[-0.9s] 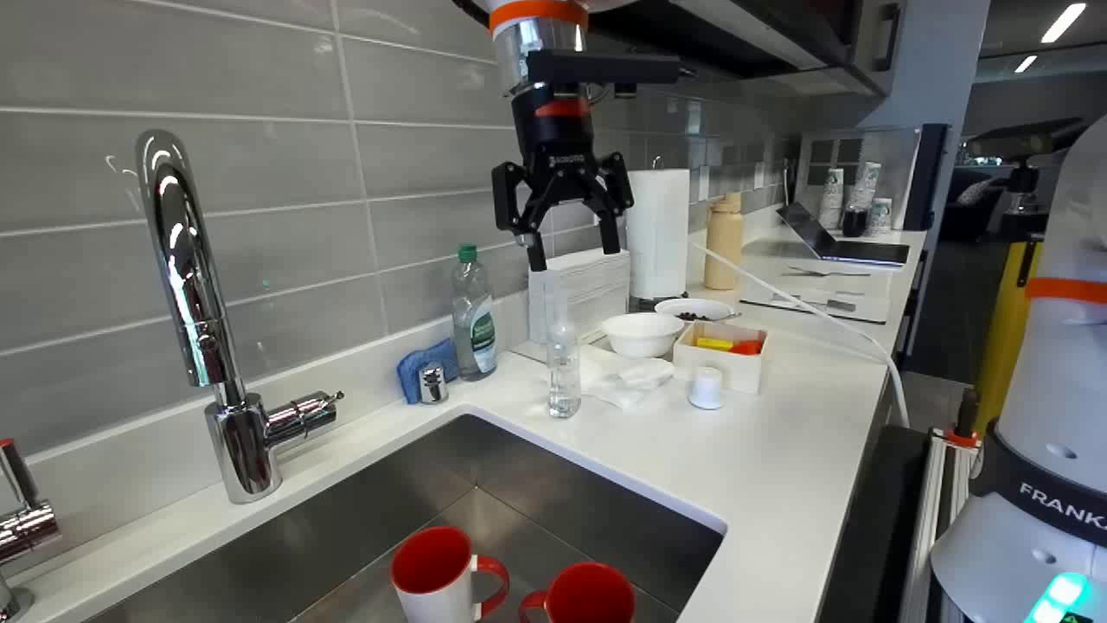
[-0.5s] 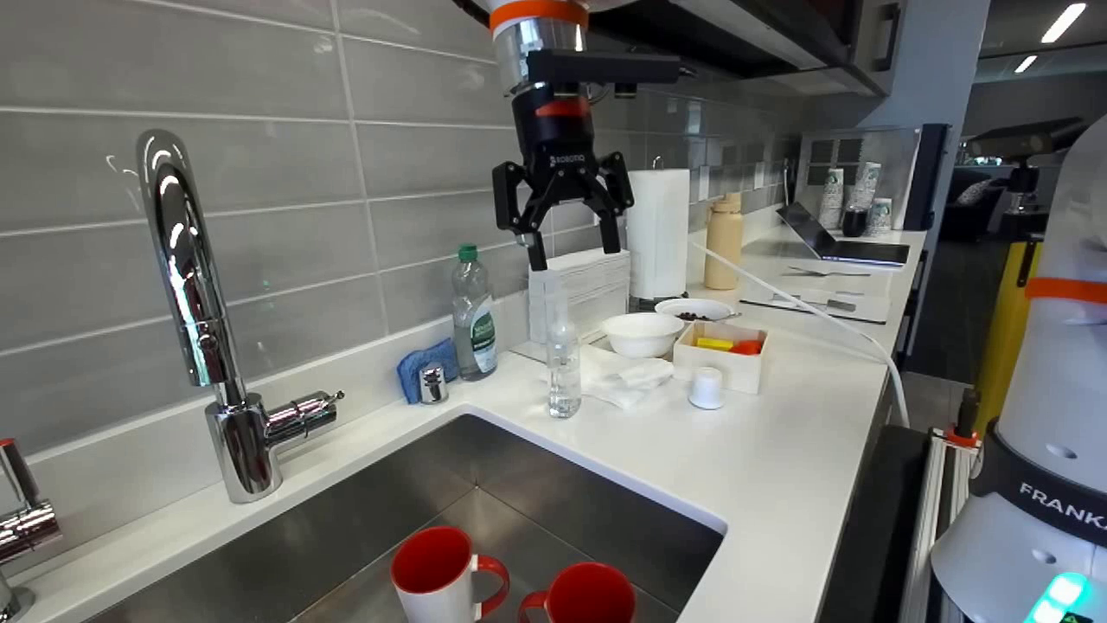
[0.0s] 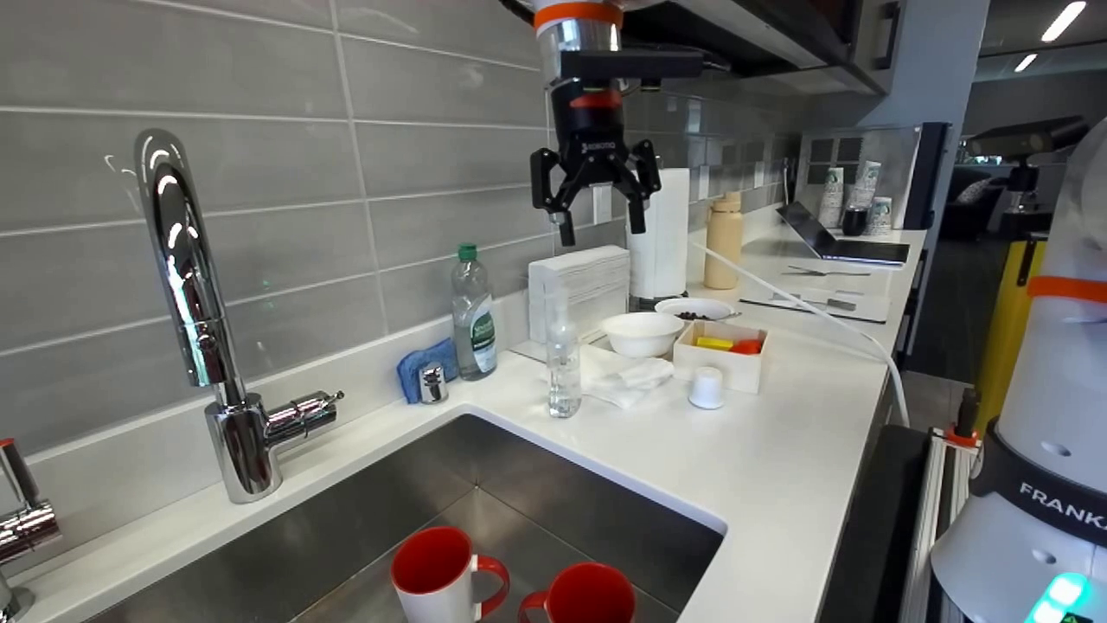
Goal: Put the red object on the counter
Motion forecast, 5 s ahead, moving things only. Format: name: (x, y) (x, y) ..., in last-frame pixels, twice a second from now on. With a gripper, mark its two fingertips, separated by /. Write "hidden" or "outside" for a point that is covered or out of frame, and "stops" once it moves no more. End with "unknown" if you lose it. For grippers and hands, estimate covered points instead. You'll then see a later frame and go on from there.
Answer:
red tomato-like ball: (744, 355) (744, 355) (744, 355) (744, 355) (744, 355) (744, 355) (744, 355) (742, 355) (739, 345) (734, 329) (730, 306)
gripper: (637, 235)/(574, 247) (692, 210)/(631, 217) (727, 238)/(671, 240) (750, 284)/(694, 288) (773, 316)/(719, 324) (773, 331)/(722, 340) (751, 339)/(728, 343) (756, 343)/(729, 350) (747, 349)/(741, 350) (738, 336)/(736, 337) (730, 289)/(728, 289)

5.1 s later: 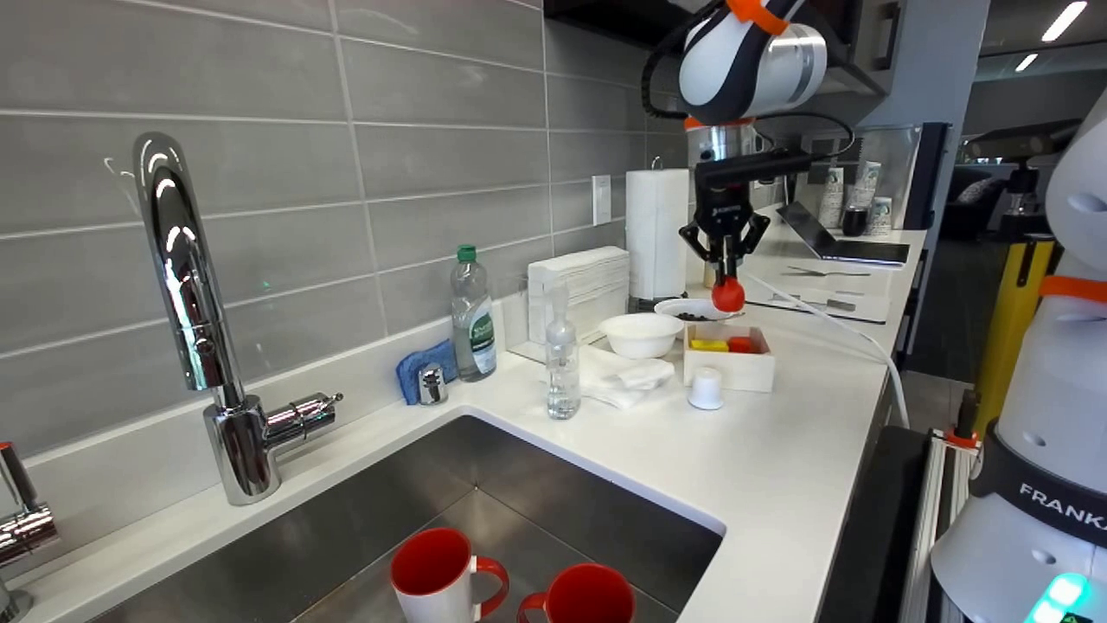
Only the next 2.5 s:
red tomato-like ball: (728, 296) (716, 324) (671, 351) (667, 378) (677, 392) (680, 400)
gripper: (729, 282)/(727, 282) (724, 313)/(721, 314) (673, 336)/(670, 336) (667, 363)/(665, 364) (677, 379)/(675, 379) (687, 347)/(651, 354)

